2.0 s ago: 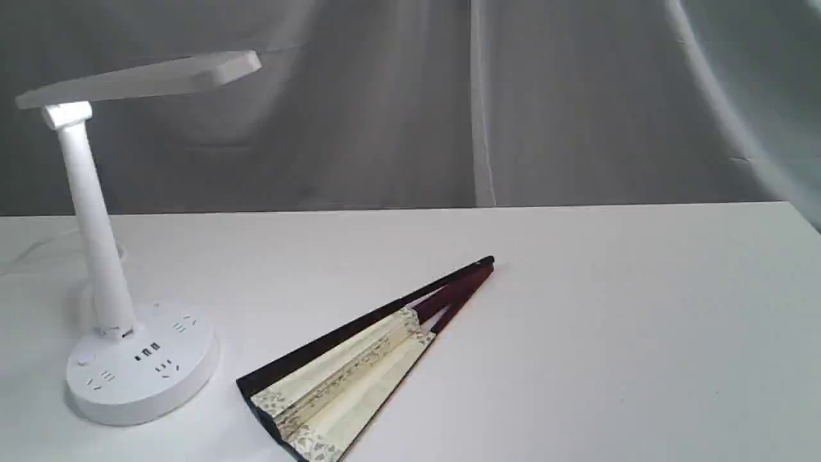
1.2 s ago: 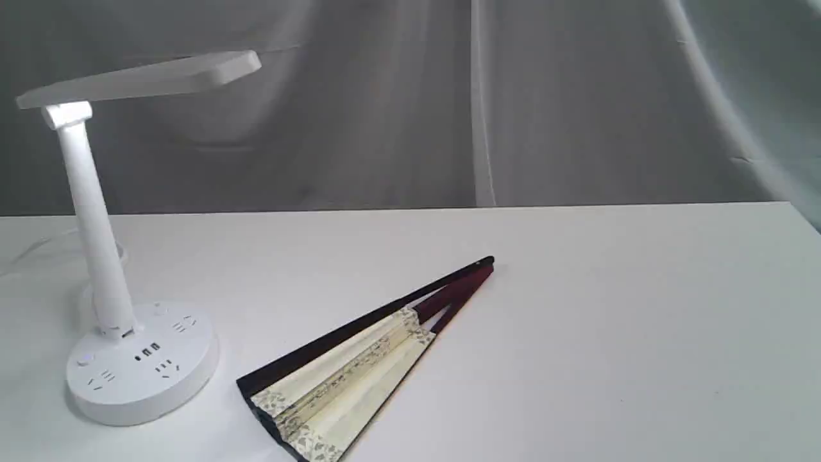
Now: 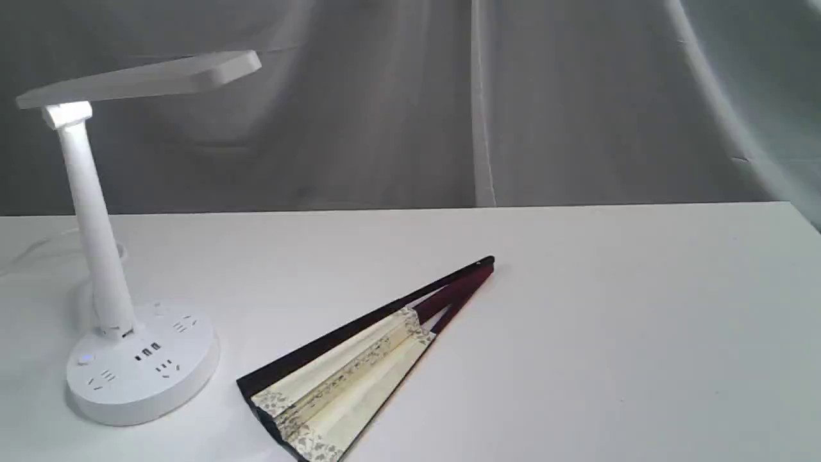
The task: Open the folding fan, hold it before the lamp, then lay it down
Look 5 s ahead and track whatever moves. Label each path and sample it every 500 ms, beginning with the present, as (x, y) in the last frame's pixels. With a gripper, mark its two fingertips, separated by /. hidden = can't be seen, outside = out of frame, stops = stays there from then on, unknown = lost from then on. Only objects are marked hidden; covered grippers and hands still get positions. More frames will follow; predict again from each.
cream folding fan with maroon ribs: (355, 364) (355, 364) (355, 364) (355, 364) (355, 364) (355, 364) (355, 364) (355, 364) (355, 365) (357, 367) (374, 368)
robot's left gripper: outside outside outside (14, 440)/(14, 440) (61, 398)/(61, 398) (171, 430)/(171, 430) (174, 426)/(174, 426) stops
robot's right gripper: outside outside (733, 325)/(750, 325) (603, 277)/(633, 274) (535, 267)/(560, 265) (523, 270)/(545, 267) (473, 289)/(499, 262) (445, 280)/(465, 243) (441, 301)/(459, 264) (467, 330)/(482, 292) (519, 340)/(541, 307)

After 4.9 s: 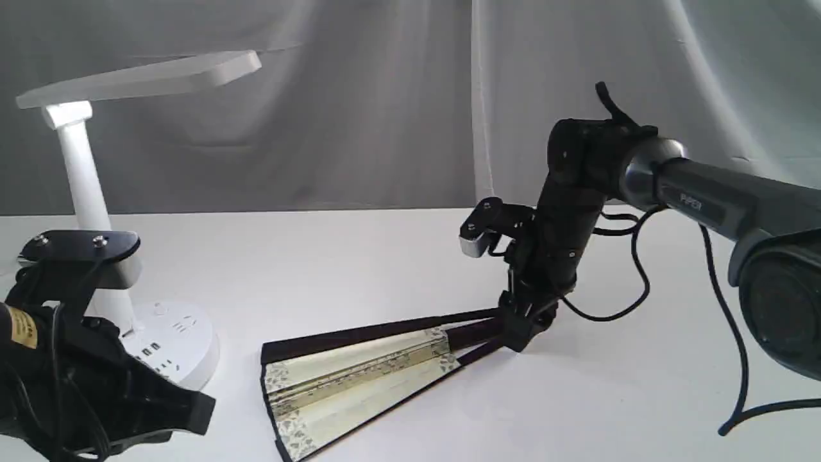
cream folding fan with maroon ribs: (373, 368) (374, 368) (376, 370) (383, 340) (390, 315) (386, 323) (387, 329) stops
robot's left gripper: (175, 424)/(175, 424) (175, 424)/(175, 424) (175, 424)/(175, 424) (175, 424)/(175, 424) (175, 424)/(175, 424) (174, 425)/(175, 425) (183, 425)/(183, 425) (201, 413)/(201, 413) stops
robot's right gripper: (511, 343)/(530, 309) (519, 325)/(547, 296) (517, 335)/(536, 306) (522, 339)/(538, 326) (545, 364)/(564, 352) (527, 385)/(550, 377) (524, 427)/(549, 422) (494, 313)/(517, 325) (450, 278)/(468, 299) (414, 290)/(432, 309) (411, 310)/(433, 326)

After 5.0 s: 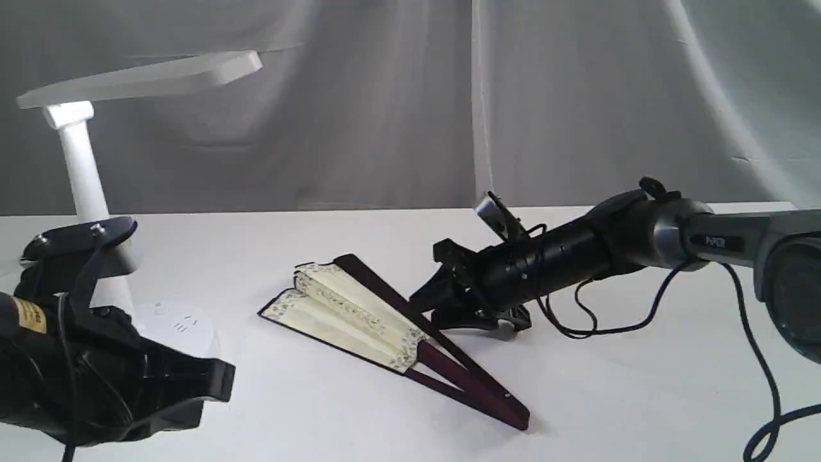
cream folding fan with maroon ribs: (384, 332) (378, 334) (373, 330) (384, 329) (396, 299) (399, 284) (397, 290) (395, 295) stops
robot's left gripper: (203, 410)/(203, 410) (202, 415)/(202, 415) (202, 415)/(202, 415) (202, 415)/(202, 415) (224, 403)/(224, 403) (213, 317)/(217, 316) (178, 375)/(183, 376) (195, 284)/(200, 286) (203, 300)/(207, 299) (233, 373)/(260, 325) (300, 376)/(297, 314)
robot's right gripper: (411, 310)/(433, 326) (396, 327)/(420, 341) (391, 326)/(405, 335) (394, 338)/(398, 340) (419, 285)/(422, 288) (424, 278)/(427, 282) (430, 312)/(434, 316) stops

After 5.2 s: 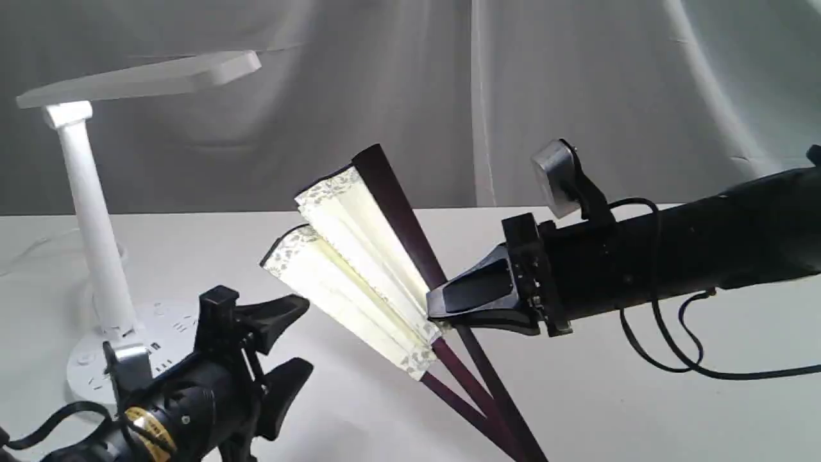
cream folding fan with maroon ribs: (393, 298) (393, 297) (393, 295) (397, 298) (414, 305) (431, 313) (443, 313) (448, 304) (453, 295) (475, 278) (485, 252)
robot's left gripper: (314, 355)/(309, 295) (339, 309)/(334, 251) (341, 276)/(340, 258) (343, 270)/(343, 264) (360, 280)/(360, 278) (383, 303)/(383, 301) (376, 295)/(376, 293) (374, 293)/(374, 291) (367, 290)/(367, 289) (354, 297)/(354, 295) (334, 282)/(334, 280)
robot's right gripper: (428, 307)/(431, 311) (428, 307)/(430, 310) (427, 306)/(430, 309) (427, 306)/(430, 310) (421, 295)/(434, 312) (423, 256)/(437, 276) (434, 237)/(449, 258) (442, 242)/(447, 249) (466, 235)/(471, 242) (554, 199)/(558, 207) (621, 180)/(624, 189)

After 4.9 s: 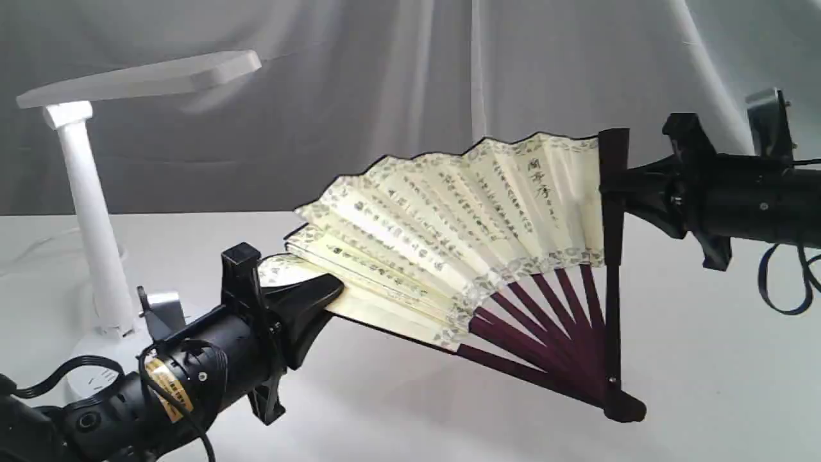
cream folding fan with maroon ribs: (482, 258) (494, 228) (498, 222) (496, 228) (475, 212) (422, 226) (359, 226) (324, 202) (313, 188) stops
robot's left gripper: (339, 285)/(339, 283) (322, 274)/(321, 272) (313, 271)/(313, 269) (293, 303)/(292, 301) (259, 288)/(259, 286) (202, 315)/(201, 313) (115, 358)/(114, 356) (51, 327)/(49, 325) (4, 329)/(2, 327) stops
robot's right gripper: (608, 183)/(611, 192) (677, 170)/(679, 179) (731, 167)/(733, 177) (732, 178)/(733, 187) (729, 159)/(729, 169) (687, 163)/(687, 173) (675, 179)/(675, 189) (685, 121)/(685, 133) (682, 109)/(681, 121) stops

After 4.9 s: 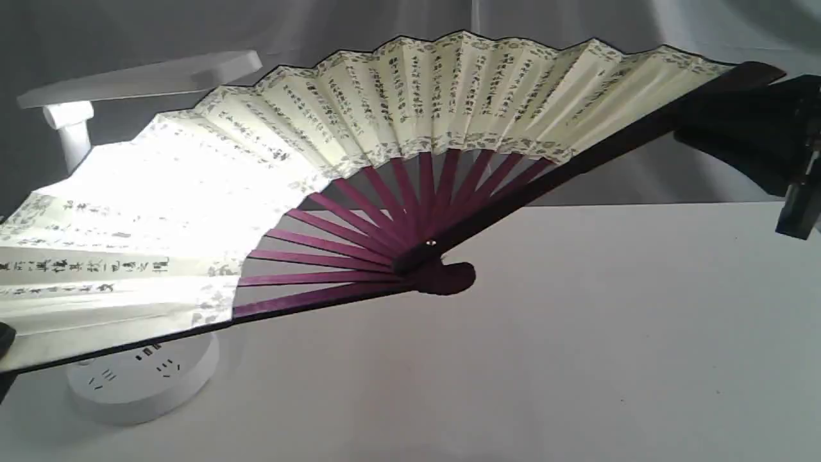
cream folding fan with maroon ribs: (309, 190) (309, 190) (313, 208) (338, 224) (380, 237) (423, 249) (468, 269) (481, 307) (493, 308) (495, 305) (497, 318)
robot's left gripper: (3, 331)/(1, 328) (4, 332)/(2, 330) (13, 346)/(11, 344) (60, 344)/(59, 342) (130, 344)/(129, 341) (204, 303)/(204, 301) (263, 305)/(263, 303) (285, 338)/(285, 336) (295, 349)/(295, 347) (305, 326)/(305, 324) (304, 331)/(304, 329)
robot's right gripper: (682, 110)/(681, 122) (682, 110)/(681, 122) (679, 121)/(678, 132) (678, 144)/(679, 155) (691, 159)/(694, 170) (697, 200)/(700, 211) (712, 238)/(716, 248) (719, 281)/(724, 291) (728, 286)/(734, 296) (728, 294)/(744, 318) (701, 289)/(733, 337)

